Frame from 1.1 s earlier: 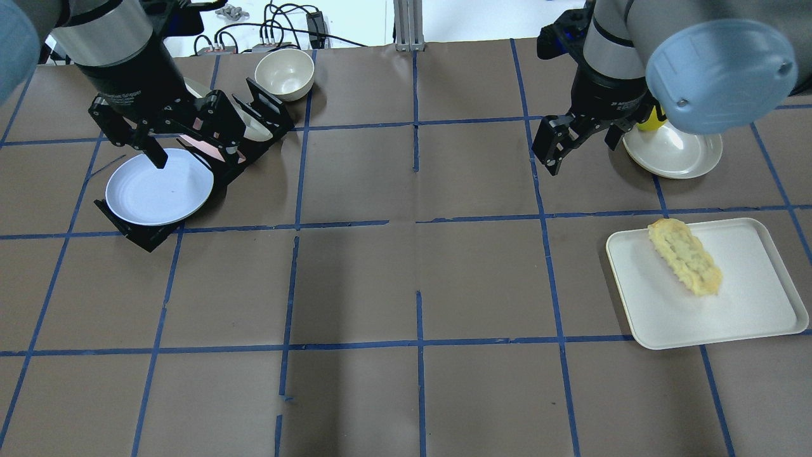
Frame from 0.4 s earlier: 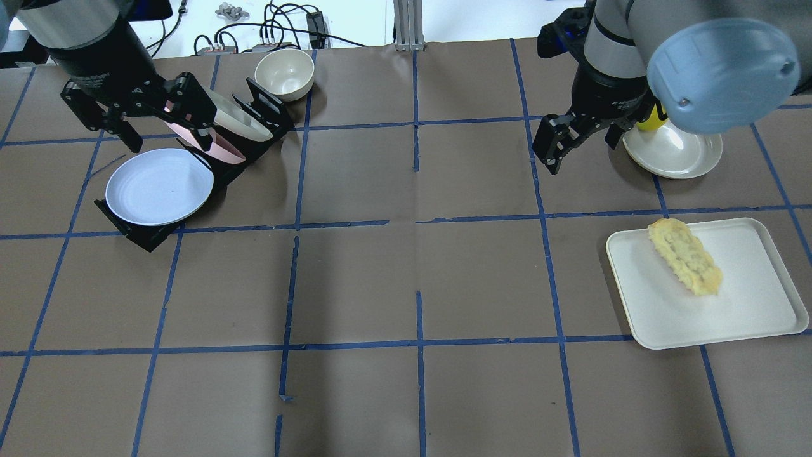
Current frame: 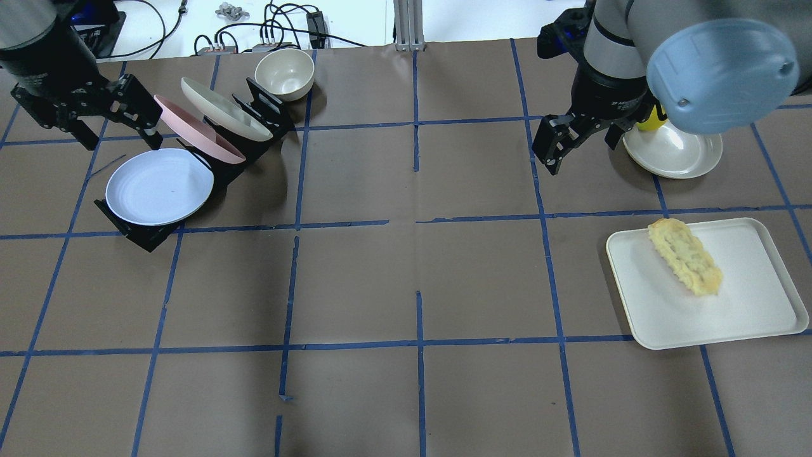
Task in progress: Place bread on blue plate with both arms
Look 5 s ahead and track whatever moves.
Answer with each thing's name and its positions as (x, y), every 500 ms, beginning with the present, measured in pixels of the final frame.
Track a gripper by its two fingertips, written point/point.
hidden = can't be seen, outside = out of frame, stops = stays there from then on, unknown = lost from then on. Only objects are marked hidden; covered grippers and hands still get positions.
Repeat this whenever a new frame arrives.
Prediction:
blue plate: (160, 187) (160, 187) (160, 187) (160, 187) (160, 187) (159, 189) (155, 198) (151, 206) (165, 217) (252, 217) (342, 206)
long yellow bread: (685, 255) (685, 255) (685, 255) (685, 255) (685, 255) (685, 256) (687, 257) (688, 259) (692, 257) (686, 240) (670, 224)
robot's left gripper: (98, 146)/(158, 145) (47, 155)/(95, 157) (54, 168)/(91, 171) (81, 167)/(114, 168) (110, 180)/(137, 177) (123, 181)/(133, 180) (117, 171)/(119, 171) (99, 175)/(101, 175) (121, 205)/(124, 204) (210, 197)/(213, 197) (303, 187)/(306, 187)
robot's right gripper: (552, 169)/(607, 147) (552, 169)/(607, 146) (559, 189)/(610, 165) (620, 225)/(661, 199) (628, 243)/(664, 217) (647, 243)/(682, 219) (656, 245)/(690, 222) (661, 250)/(691, 231) (678, 243)/(685, 240) (679, 212)/(685, 211) (653, 197)/(659, 196)

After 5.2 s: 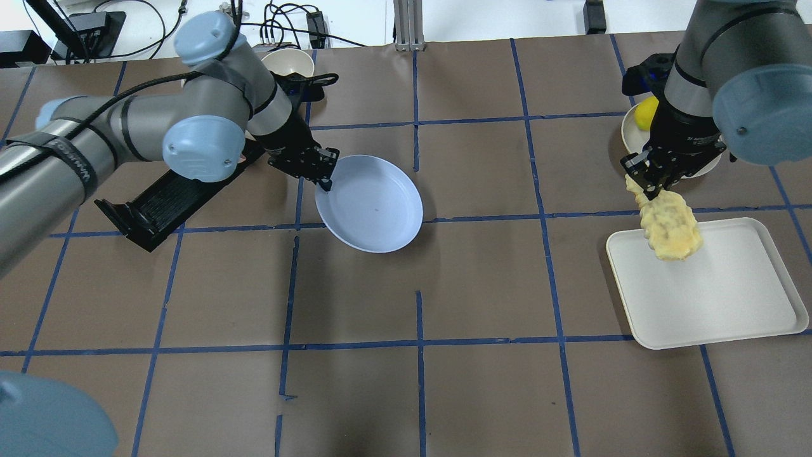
blue plate: (369, 203) (410, 199) (422, 199) stops
long yellow bread: (665, 220) (650, 216) (588, 197) (530, 188) (472, 191) (443, 197) (438, 194) stops
robot's left gripper: (324, 186)/(327, 186) (367, 185)/(370, 185) (375, 182)/(382, 182) (322, 169)/(359, 166) (243, 159)/(295, 156) (204, 146)/(264, 144) (195, 143)/(257, 143) stops
robot's right gripper: (650, 196)/(657, 195) (634, 191)/(641, 189) (570, 170)/(576, 168) (519, 161)/(527, 158) (452, 169)/(459, 166) (426, 180)/(436, 176) (408, 178)/(440, 167) (409, 168)/(450, 154) (452, 176)/(496, 162) (519, 176)/(570, 164) (557, 168)/(614, 157)

